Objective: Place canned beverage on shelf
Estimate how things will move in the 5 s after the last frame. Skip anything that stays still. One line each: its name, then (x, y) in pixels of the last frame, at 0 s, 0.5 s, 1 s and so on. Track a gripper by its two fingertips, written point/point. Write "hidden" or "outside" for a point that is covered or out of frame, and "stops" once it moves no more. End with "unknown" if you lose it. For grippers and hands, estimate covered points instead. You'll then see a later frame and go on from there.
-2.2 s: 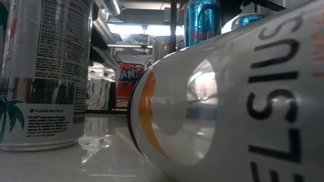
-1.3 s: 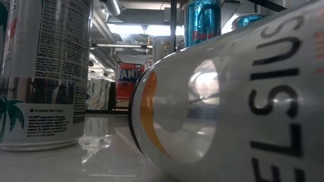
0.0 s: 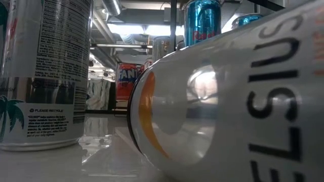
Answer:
white Celsius Peach Vibe can: (46, 63) (46, 63) (46, 63) (46, 63) (47, 63) (47, 63) (47, 63) (47, 63) (62, 57) (98, 40) (134, 24)
robot's left gripper: outside outside outside (76, 4)/outside (93, 11)/outside (92, 12)/outside (90, 6)/outside (87, 24)/outside (97, 19)/outside outside outside
robot's right gripper: (196, 8)/(190, 20) (196, 8)/(190, 20) (196, 8)/(190, 20) (196, 8)/(190, 20) (196, 8)/(190, 20) (196, 8)/(190, 20) (196, 8)/(190, 20) (196, 7)/(190, 20) (196, 7)/(190, 20) (197, 6)/(190, 19) outside

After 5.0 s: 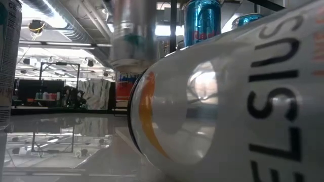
white Celsius Peach Vibe can: (134, 24) (157, 35) (168, 47) stops
robot's left gripper: outside (161, 21)/(172, 3) (169, 44)/(182, 32) (171, 43)/(184, 30) (168, 46)/(187, 28) (163, 23)/outside outside outside outside outside outside
robot's right gripper: outside outside outside outside outside outside outside outside/(163, 21) (164, 7)/(166, 28) (164, 16)/(167, 35) (165, 18)/(168, 36)

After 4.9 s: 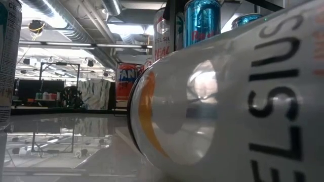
white Celsius Peach Vibe can: (168, 44) (168, 44) (170, 42) (178, 35) (187, 30) (196, 29) (205, 29) (213, 30) (218, 35) (219, 43) (219, 44)
robot's right gripper: (166, 17)/(168, 36) (166, 20)/(168, 33) (167, 18)/(168, 32) (177, 8)/(175, 23) (189, 1)/(185, 16) (198, 6)/(193, 20) (208, 3)/(200, 16) (212, 4)/(205, 16) (217, 12)/(209, 23) (216, 25)/(209, 35) (217, 27)/(210, 37)

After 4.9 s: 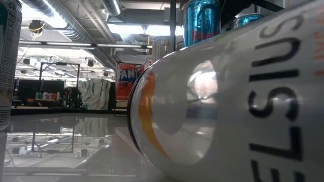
robot's left gripper: outside outside outside outside outside outside outside outside outside outside (6, 16)/outside
robot's right gripper: (217, 25)/(210, 36) (218, 27)/(210, 38) (220, 27)/(210, 40) (221, 25)/(209, 40) (227, 13)/(214, 30) outside/(196, 10) stops

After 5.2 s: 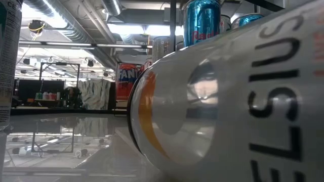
white Celsius Peach Vibe can: (2, 63) (1, 55) (31, 44) (73, 39) (109, 38) (146, 37) (161, 39) (164, 40) (167, 41) stops
robot's left gripper: (7, 25)/outside outside (15, 33)/outside (126, 1)/outside (159, 30)/(158, 17) (163, 31)/(162, 17) (164, 39)/(163, 27) (165, 39)/(164, 26) (171, 37)/(171, 23) (174, 36)/(174, 21) (170, 34)/(169, 13)
robot's right gripper: outside/(196, 12) outside/(196, 12) (210, 1)/(200, 16) outside/(202, 2) outside/(203, 0) outside/(205, 1) outside/(205, 1) outside/(205, 1) outside/(205, 1) outside/(205, 1) outside

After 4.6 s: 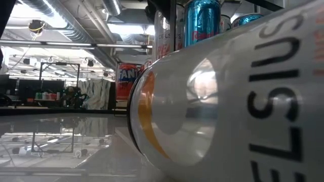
white Celsius Peach Vibe can: (169, 41) (169, 41) (169, 41) (169, 41) (169, 41) (172, 41) (175, 41) (184, 42) (189, 42) stops
robot's left gripper: (174, 37)/(174, 20) (168, 30)/(167, 9) outside outside outside outside stops
robot's right gripper: outside/(205, 1) outside outside outside outside/(161, 19) (168, 9)/(167, 28) (171, 14)/(169, 27) (184, 15)/(180, 28) (190, 18)/(185, 31) stops

